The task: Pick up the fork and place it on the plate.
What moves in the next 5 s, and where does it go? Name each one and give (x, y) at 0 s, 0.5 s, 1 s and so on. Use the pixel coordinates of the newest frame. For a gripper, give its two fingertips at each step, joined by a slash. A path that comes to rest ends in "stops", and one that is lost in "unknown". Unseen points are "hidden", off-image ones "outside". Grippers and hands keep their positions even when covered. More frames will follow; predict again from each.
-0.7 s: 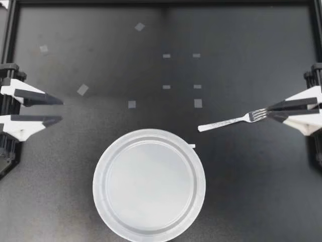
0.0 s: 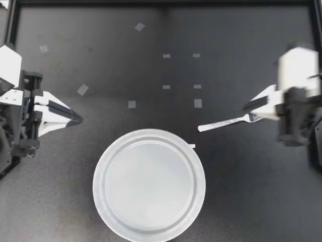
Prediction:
silver fork: (234, 120) (234, 120) (234, 120) (234, 120) (234, 121) (220, 123) (184, 132) (148, 130) (122, 113) (113, 111) (110, 107)
robot's left gripper: (79, 120)/(79, 120) (77, 110)/(77, 122) (85, 122)/(82, 149) (82, 128)/(78, 155) (81, 128)/(77, 155) (78, 128)/(74, 155) (67, 61)/(66, 89) (76, 41)/(78, 59) (91, 62)/(90, 77) (96, 64)/(94, 78) (89, 66)/(89, 78)
robot's right gripper: (247, 111)/(247, 111) (250, 136)/(248, 113) (237, 128)/(237, 108) (237, 128)/(237, 109) (239, 128)/(239, 112) (236, 125)/(237, 122) (192, 145)/(193, 144) (142, 130)/(143, 131) (126, 113)/(127, 114) (113, 112)/(114, 113) (113, 107)/(114, 108)

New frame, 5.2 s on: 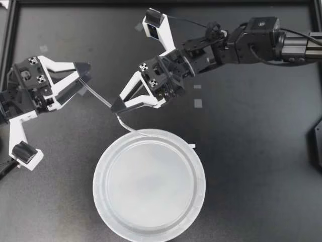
silver fork: (109, 105) (110, 103) (111, 114) (107, 163) (100, 179) (96, 179) (95, 176) (93, 174) (89, 173) (85, 173) (84, 173)
robot's left gripper: (89, 66)/(88, 79) (89, 78)/(88, 79) (90, 88)/(90, 89) (87, 151)/(86, 154) (72, 182)/(71, 185) (70, 183)/(69, 186) (67, 178)/(66, 181) (66, 178)/(65, 183) (62, 168)/(61, 186) (80, 150)/(75, 181) (98, 143)/(97, 151)
robot's right gripper: (113, 105)/(114, 106) (114, 102)/(115, 103) (113, 106)/(117, 106) (134, 81)/(133, 71) (159, 158)/(151, 139) (166, 161)/(155, 140) (165, 160)/(153, 138) (165, 159)/(153, 138) (164, 159)/(153, 138) (175, 147)/(158, 124) (233, 114)/(232, 112)

